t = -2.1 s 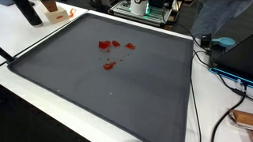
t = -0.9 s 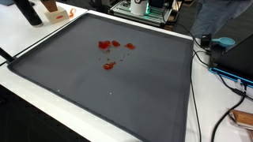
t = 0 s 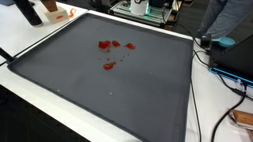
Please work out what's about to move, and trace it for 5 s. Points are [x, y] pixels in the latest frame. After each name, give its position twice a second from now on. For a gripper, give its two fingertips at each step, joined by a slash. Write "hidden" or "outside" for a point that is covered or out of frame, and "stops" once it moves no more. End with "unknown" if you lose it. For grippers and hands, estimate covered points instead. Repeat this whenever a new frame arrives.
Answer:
thin wooden stick: hidden hidden hidden hidden hidden hidden hidden hidden [108, 20] [107, 22] [104, 26]
gripper: outside outside outside outside outside outside outside [103, 2]/[104, 1] [104, 14]/[105, 13] [103, 19]/[104, 18] [101, 23]/[102, 22]

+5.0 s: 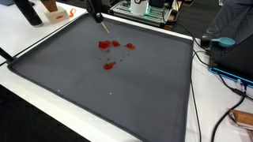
thin wooden stick: [104, 26] [104, 28] [106, 26] [110, 19] [112, 14] [111, 13] [109, 16] [107, 20] [105, 23] [106, 27] [107, 30]
gripper: [101, 23]/[102, 22] [101, 24]/[102, 24] [103, 22]/[104, 21] [106, 13]/[107, 13] [109, 8]/[110, 9] [110, 7]/[111, 9] [108, 10]/[109, 13] [107, 15]/[108, 18] [105, 20]/[106, 22] [108, 23]/[108, 25] [110, 27]/[111, 29]

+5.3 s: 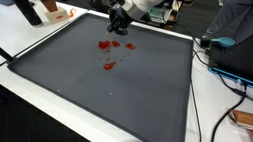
thin wooden stick: [108, 33] [109, 34] [112, 30] [112, 22] [111, 14] [110, 7] [109, 6] [102, 18] [100, 29] [103, 33] [102, 37]
gripper: [109, 29]/[110, 32] [109, 30]/[110, 32] [111, 26]/[112, 28] [108, 15]/[110, 16] [107, 2]/[108, 3] outside outside [99, 12]/[101, 12] [97, 23]/[98, 24] [100, 27]/[101, 28] [99, 32]/[100, 33]

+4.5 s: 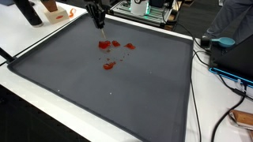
thin wooden stick: [103, 33] [102, 37] [102, 40] [102, 41] [102, 41] [101, 41] [99, 37] [98, 30] [97, 19] [96, 13] [95, 11]
gripper: [100, 28]/[101, 28] [99, 32]/[100, 33] [99, 36]/[100, 37] [99, 37]/[100, 38] [99, 37]/[100, 38] [97, 36]/[99, 37] [96, 33]/[97, 33] [94, 22]/[95, 23] [93, 10]/[94, 11] [92, 4]/[94, 5] [91, 2]/[93, 3]

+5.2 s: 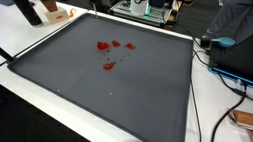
thin wooden stick: [95, 10] [96, 16] [97, 22] [98, 29] [100, 35] [102, 39] [103, 40] [104, 40] [101, 35] [100, 28] [98, 26]
gripper: [91, 2]/[93, 3] [94, 7]/[96, 7] [94, 16]/[96, 15] [92, 25]/[94, 24] [95, 33]/[96, 32] [97, 36]/[98, 35] [99, 38]/[100, 37] [99, 37]/[100, 36] [95, 31]/[96, 31] [95, 23]/[96, 22] [93, 21]/[95, 21]

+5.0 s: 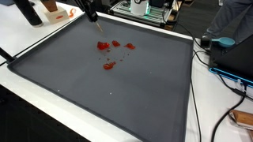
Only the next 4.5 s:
thin wooden stick: [98, 26] [91, 26] [85, 29] [83, 32] [84, 36] [86, 38] [88, 41] [89, 41] [88, 40] [86, 39]
gripper: [93, 21]/[95, 21] [88, 20]/[89, 21] [82, 24]/[83, 26] [79, 28]/[81, 30] [80, 32]/[82, 34] [84, 35]/[85, 37] [87, 37]/[88, 39] [87, 38]/[88, 40] [86, 38]/[87, 40] [84, 36]/[85, 38]

